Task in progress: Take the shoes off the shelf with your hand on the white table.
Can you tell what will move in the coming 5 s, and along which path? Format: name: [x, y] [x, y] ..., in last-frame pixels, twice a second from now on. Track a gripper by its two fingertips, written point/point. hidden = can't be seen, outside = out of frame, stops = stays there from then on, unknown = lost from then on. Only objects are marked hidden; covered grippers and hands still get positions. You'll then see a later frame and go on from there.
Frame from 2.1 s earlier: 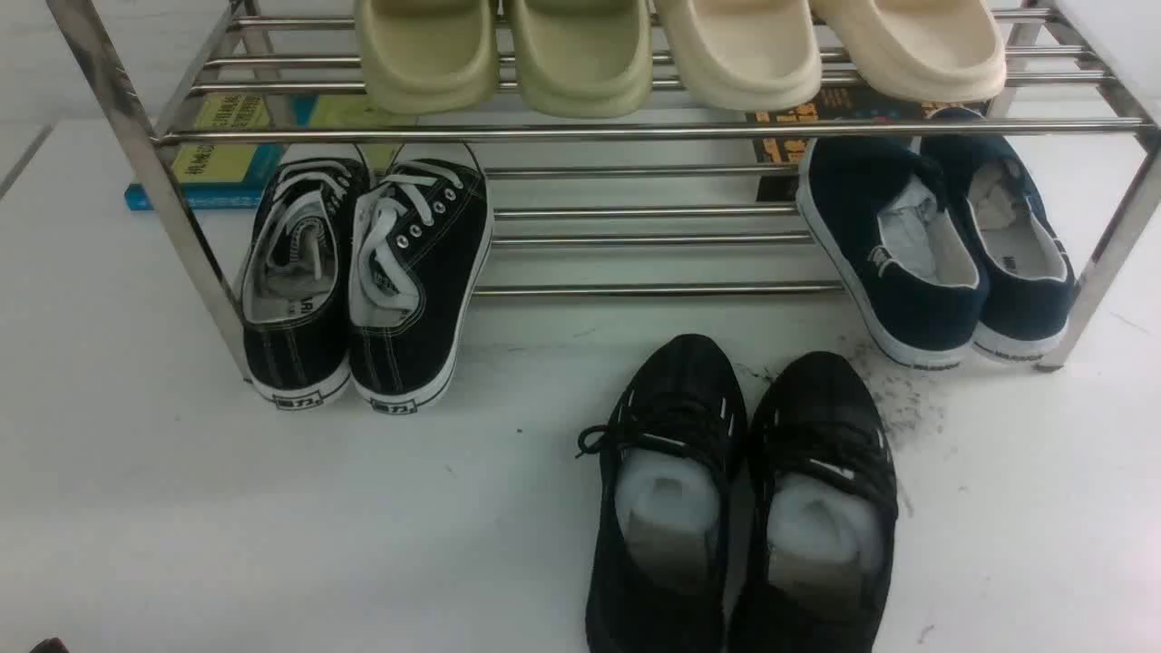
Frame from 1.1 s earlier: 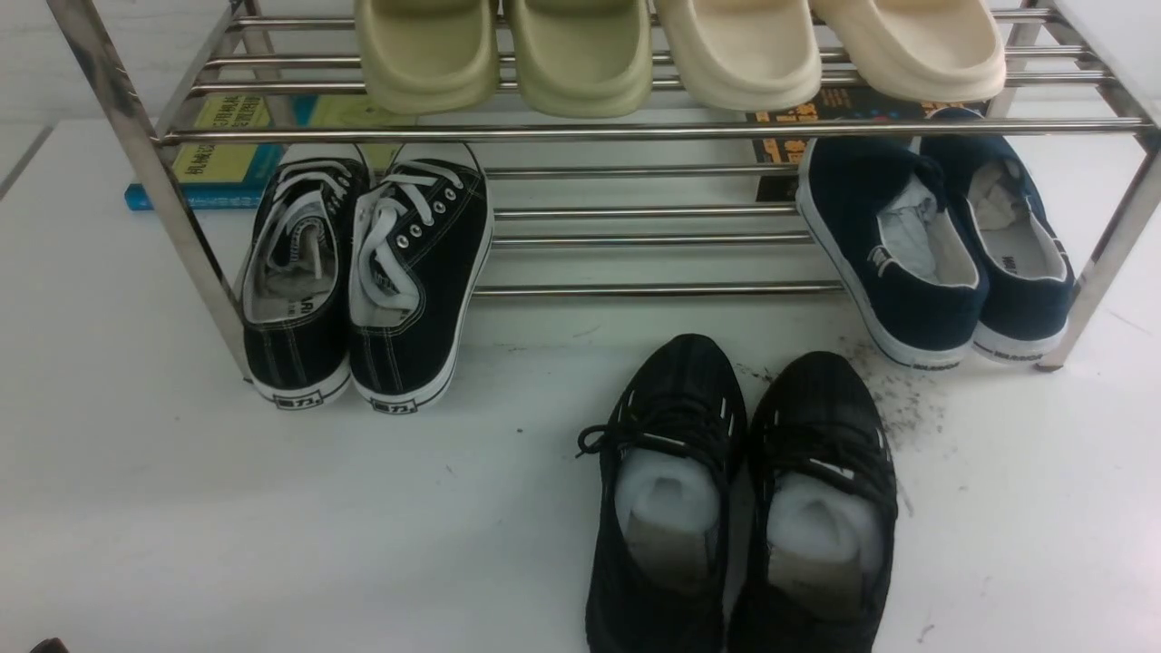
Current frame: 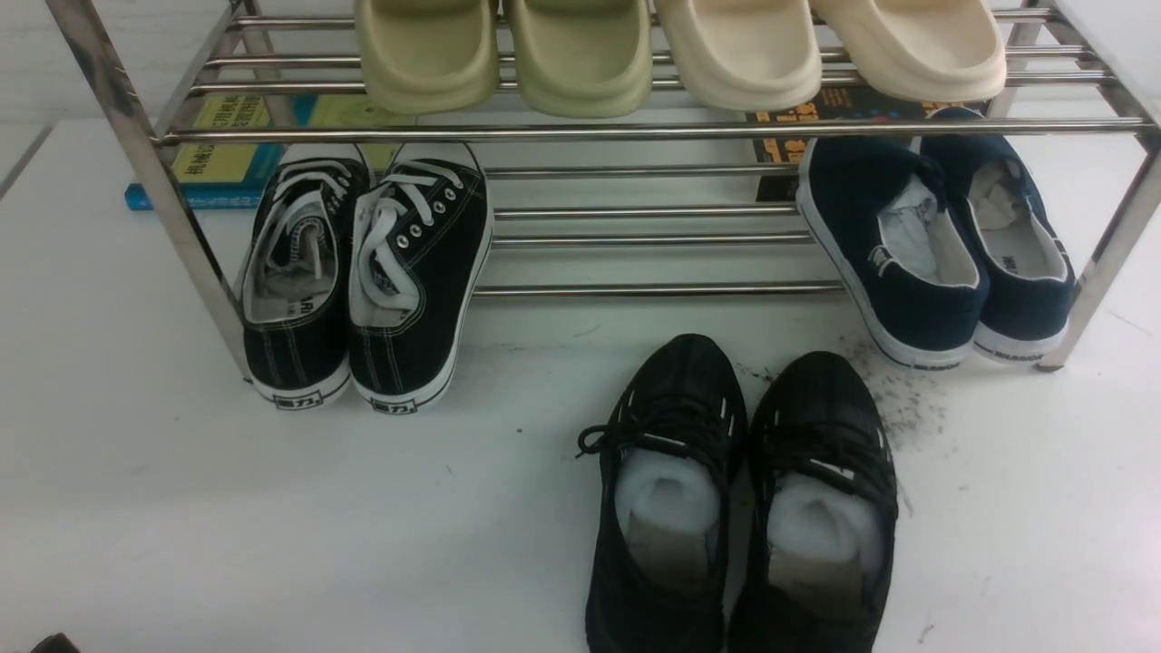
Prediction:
black canvas sneaker with white laces: [303, 270] [303, 270] [303, 270] [303, 270] [303, 270] [303, 270] [302, 269] [274, 277] [219, 340] [156, 463] [158, 522]
robot's left gripper: outside outside/[129, 646] [22, 504]/[22, 504] [70, 389]/[93, 381] [156, 326]/[221, 303] [232, 315]/[288, 291] [241, 332]/[281, 316] [234, 319]/[236, 318] [105, 358]/[108, 357] [3, 415]/[7, 414] outside

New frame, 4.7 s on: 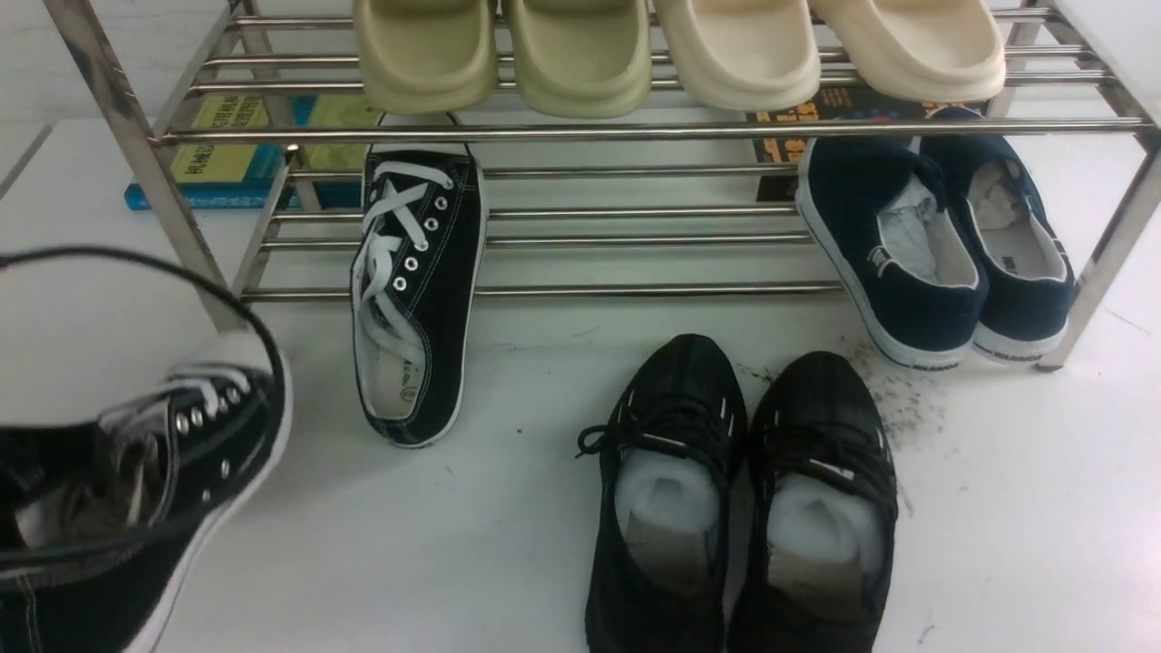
black canvas sneaker with white laces: [131, 511] [176, 529] [221, 546] [268, 541] [295, 535] stops
black canvas sneaker with white laces: [417, 281] [417, 281] [417, 281] [417, 281] [417, 281] [417, 281] [417, 281] [417, 281] [417, 281] [402, 309] [383, 344]
robot's left gripper: [8, 574]/[12, 573] outside outside outside outside [190, 598]/[252, 583] [217, 380]/[286, 363] [299, 374]/[376, 352] [335, 370]/[398, 352] [373, 355]/[378, 353] [325, 356]/[327, 355]

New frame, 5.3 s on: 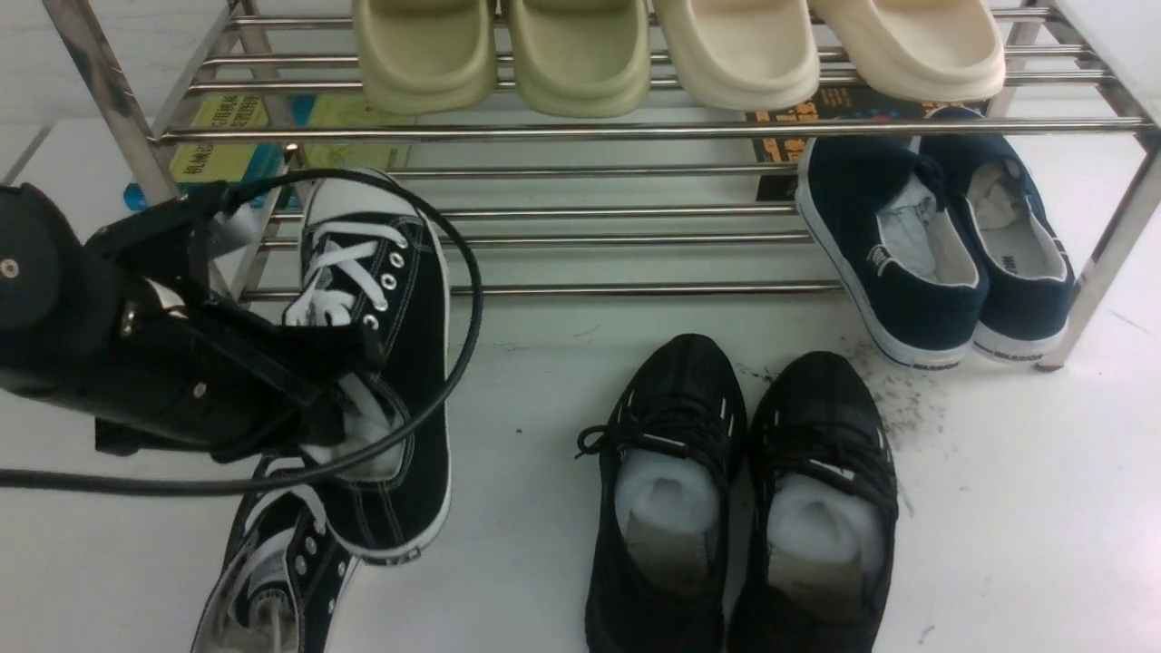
black canvas sneaker with white laces: [287, 537] [287, 537] [287, 537] [287, 537] [287, 537] [287, 537] [287, 537] [287, 537] [295, 536] [353, 521] [385, 513]
black canvas sneaker with white laces: [372, 365] [469, 466] [479, 499] [462, 516] [461, 530] [463, 528] [463, 528] [463, 528] [464, 528] [493, 520] [510, 515]
robot's left gripper: [333, 427]/[334, 427] [373, 544]/[374, 544] [438, 592]/[440, 592] [400, 601]/[402, 600] [394, 603]/[438, 597] [203, 433]/[261, 427] [38, 536]/[40, 535] [87, 604]/[91, 603] [246, 587]/[249, 586] [346, 513]/[350, 512] [321, 451]/[328, 449]

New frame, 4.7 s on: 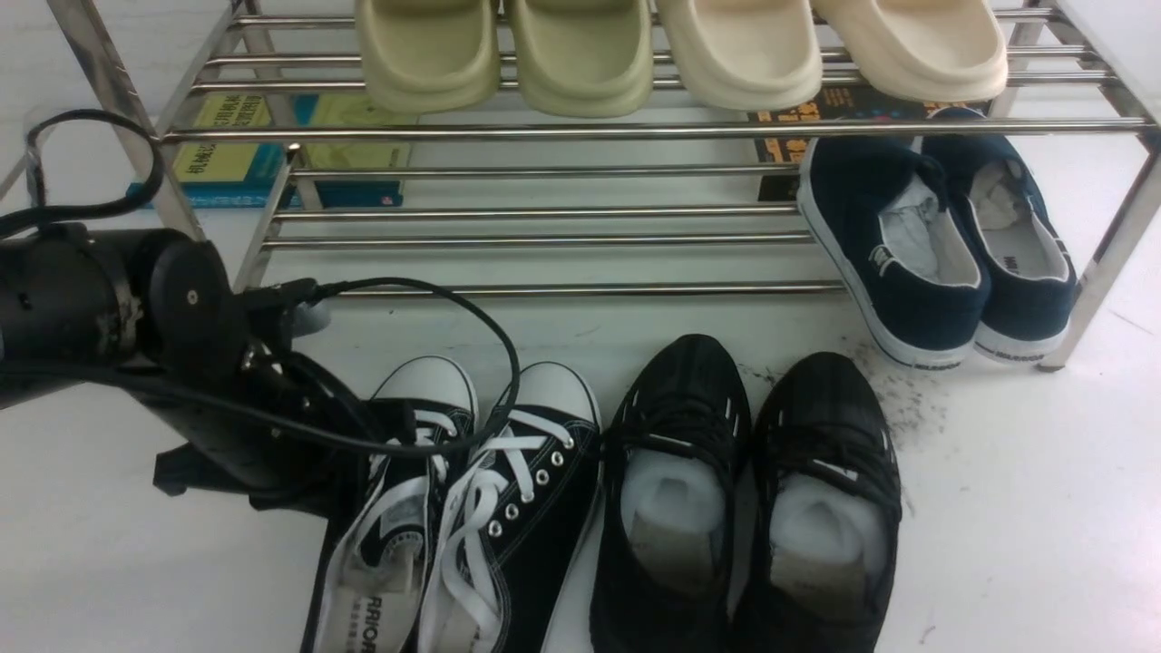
robot's left gripper: [350, 505]/[354, 504] [241, 435]/[251, 433] outside [138, 638]/[157, 636] [42, 586]/[68, 585] [77, 561]/[101, 559] outside outside outside stops

